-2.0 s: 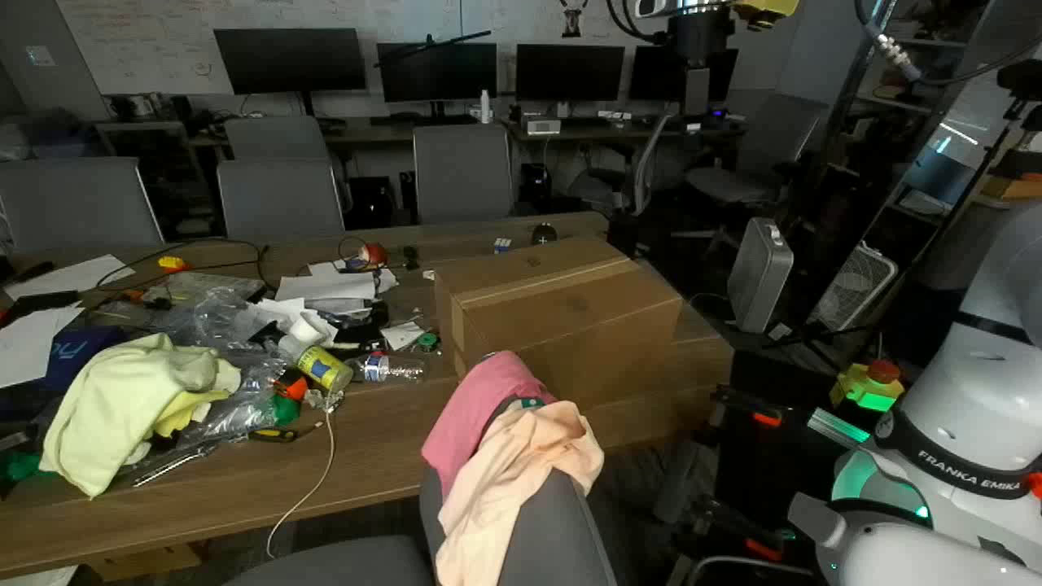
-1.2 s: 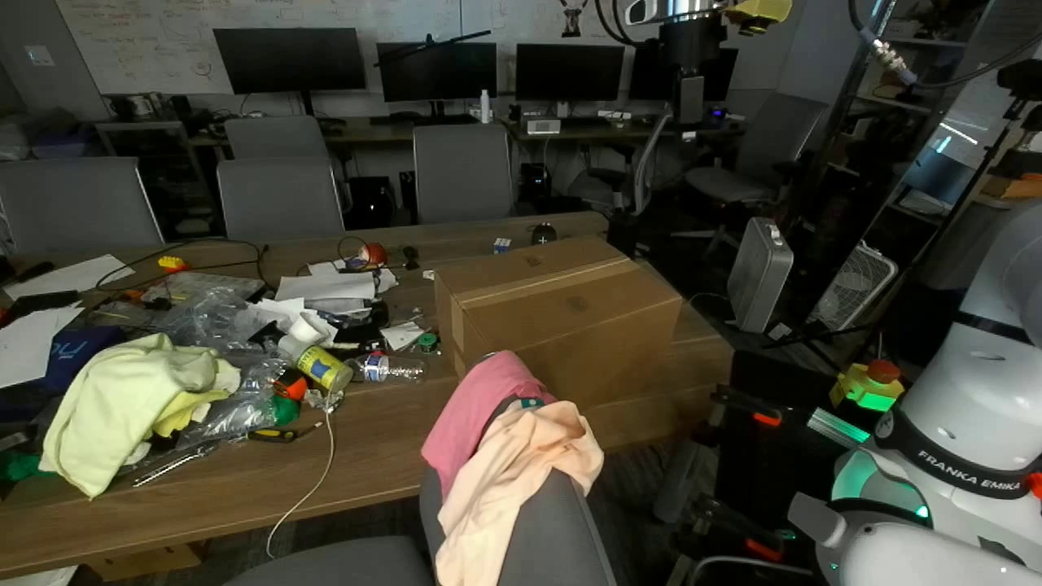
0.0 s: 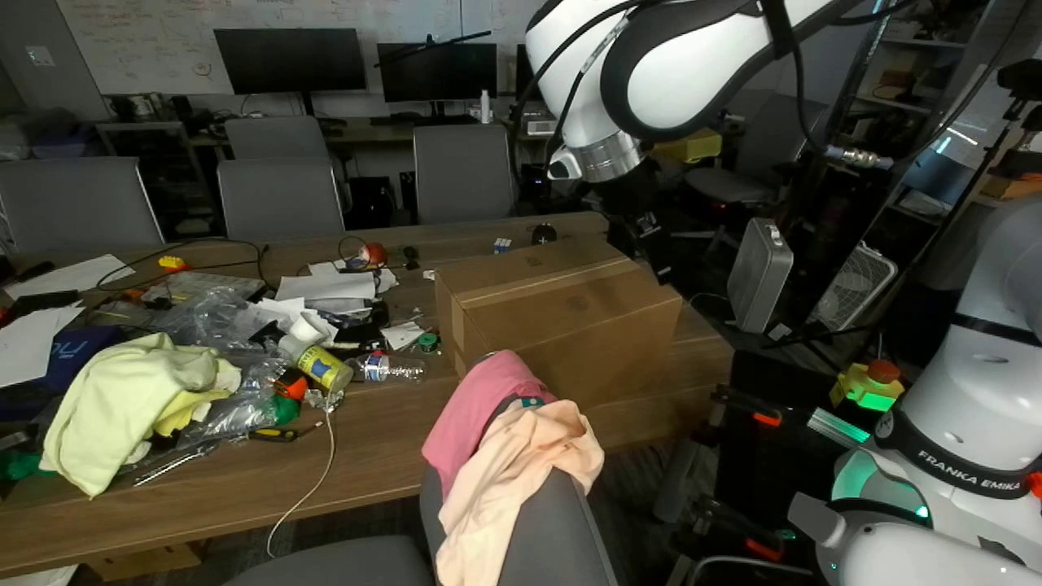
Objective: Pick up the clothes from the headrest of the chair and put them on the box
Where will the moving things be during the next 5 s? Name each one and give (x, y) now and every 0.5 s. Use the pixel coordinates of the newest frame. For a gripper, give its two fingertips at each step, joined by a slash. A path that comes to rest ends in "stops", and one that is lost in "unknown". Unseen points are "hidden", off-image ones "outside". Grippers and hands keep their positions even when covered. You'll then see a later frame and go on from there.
peach printed shirt: (510, 477) (510, 477) (510, 477) (510, 477) (510, 477) (510, 477) (511, 477) (514, 460) (519, 422) (525, 385) (533, 330)
gripper: (647, 245)/(667, 277) (596, 286)/(605, 325) (557, 294)/(555, 340) (555, 330)/(556, 383) (551, 363)/(554, 422) (556, 376)/(558, 436) (565, 408)/(571, 469) (566, 427)/(570, 459) (558, 411)/(559, 418) (546, 340)/(545, 344) (551, 270)/(550, 273)

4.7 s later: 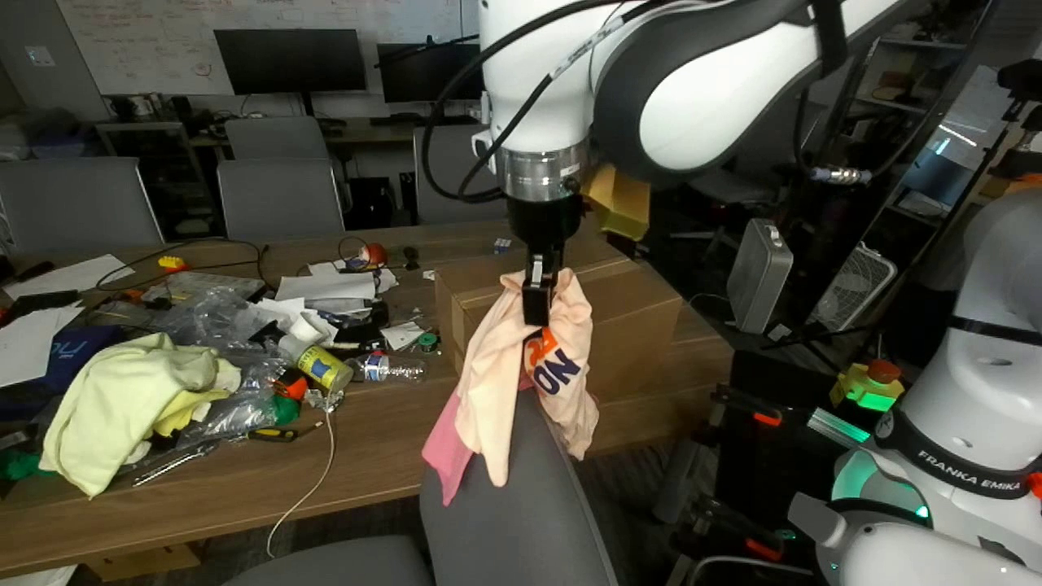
peach printed shirt: (527, 368) (538, 297) (549, 226) (573, 170) (586, 152) (570, 130) (547, 234) (544, 251) stops
gripper: (548, 306)/(547, 310) (557, 240)/(555, 244) (575, 176)/(572, 178) (603, 125)/(599, 125) (619, 109)/(615, 109) (597, 89)/(593, 89) (608, 98)/(585, 97) (625, 153)/(586, 162) (642, 218)/(615, 242) (659, 261)/(652, 298) (646, 281)/(662, 322)

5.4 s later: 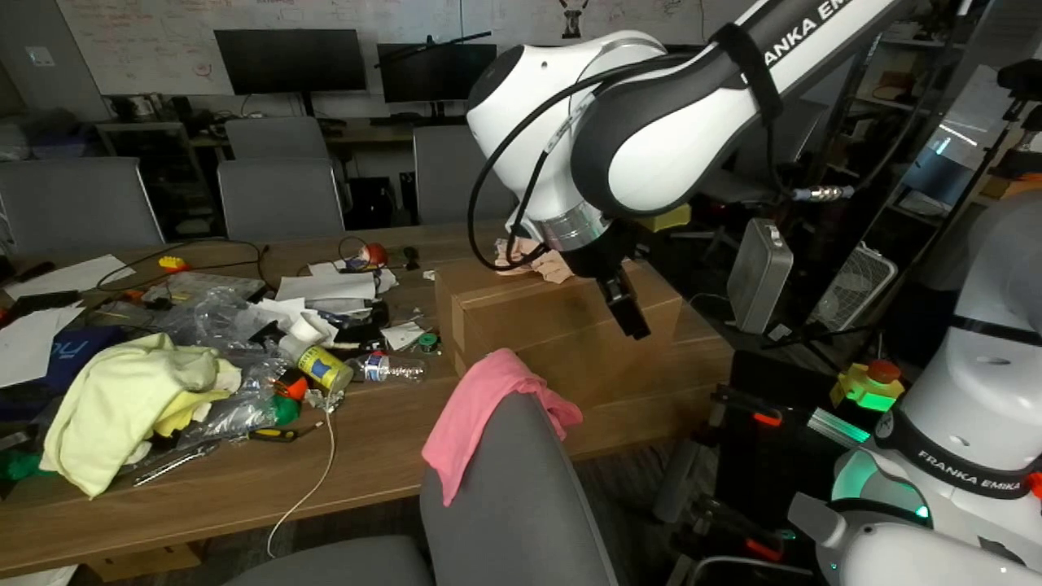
pink cloth: (488, 412) (488, 412) (488, 412) (488, 412) (489, 412) (492, 414) (495, 415) (495, 412) (499, 398) (514, 316) (529, 234)
gripper: (623, 288)/(643, 331) (571, 293)/(581, 341) (546, 324)/(553, 377) (528, 355)/(532, 414) (517, 359)/(517, 417) (518, 371)/(518, 426) (513, 385)/(512, 409) (511, 389)/(510, 393) (496, 349)/(496, 352) (490, 252)/(488, 256) (523, 161)/(521, 163)

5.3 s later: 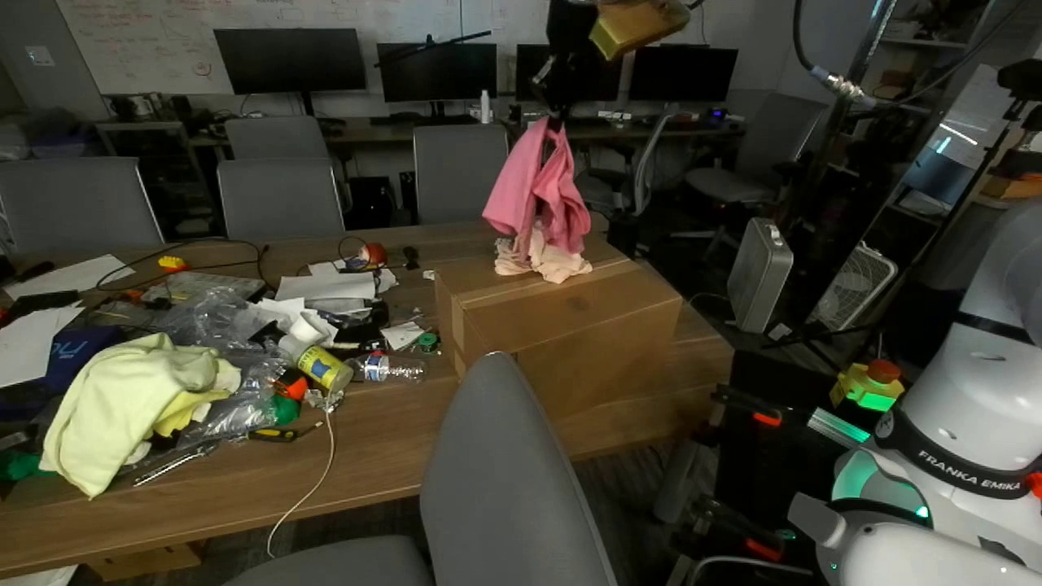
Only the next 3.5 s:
pink cloth: (537, 190) (578, 153) (566, 157) (558, 257) stops
gripper: (557, 127)/(554, 128) (602, 95)/(599, 96) (591, 64)/(582, 64) (610, 94)/(575, 99) (636, 151)/(601, 167) (682, 176)/(666, 203) (685, 172)/(680, 202) (696, 172)/(697, 200)

